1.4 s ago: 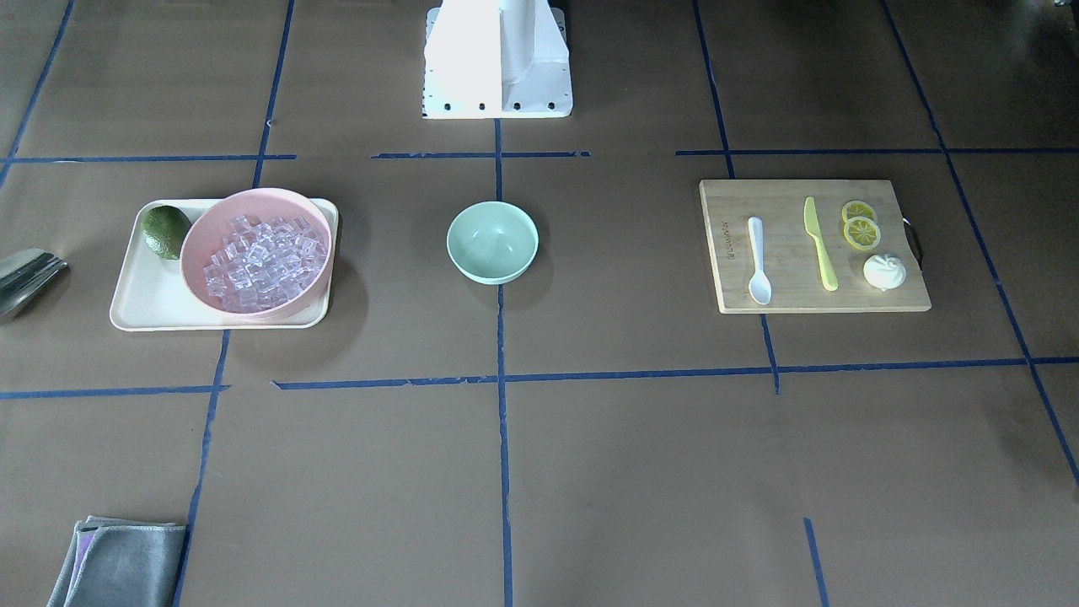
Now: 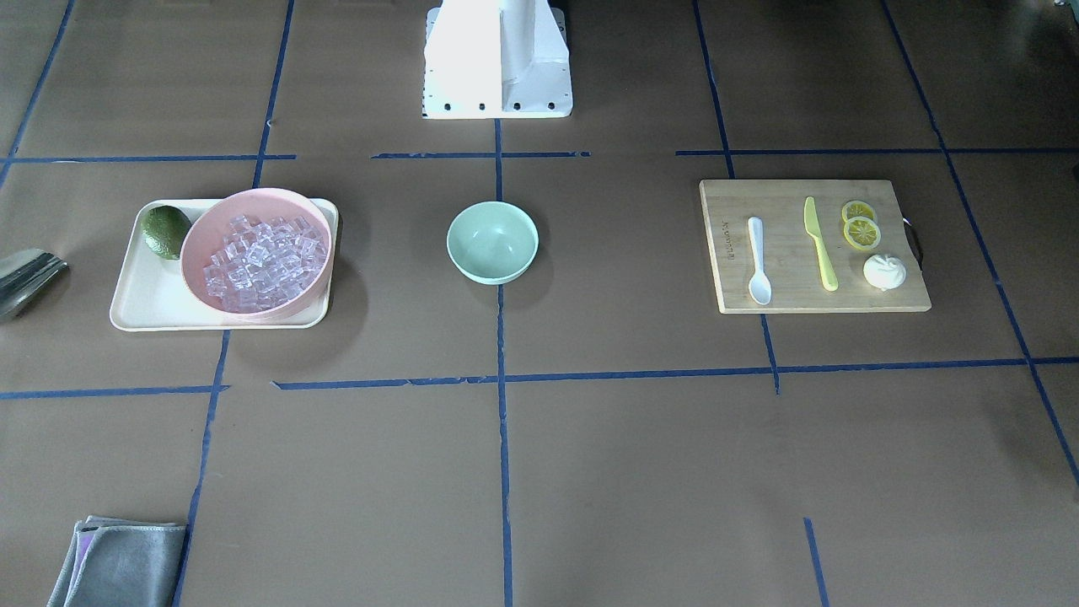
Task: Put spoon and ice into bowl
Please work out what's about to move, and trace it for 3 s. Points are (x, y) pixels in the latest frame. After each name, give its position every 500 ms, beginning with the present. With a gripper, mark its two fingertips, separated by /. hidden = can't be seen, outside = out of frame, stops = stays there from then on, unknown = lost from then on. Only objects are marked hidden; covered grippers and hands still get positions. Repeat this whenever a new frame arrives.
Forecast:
robot's left gripper: outside/(1075, 176) (994, 216)/(929, 202) (841, 241)/(782, 236) (791, 258)/(737, 253) (785, 264)/(738, 259) (767, 265)/(752, 264) (750, 257)/(741, 257)

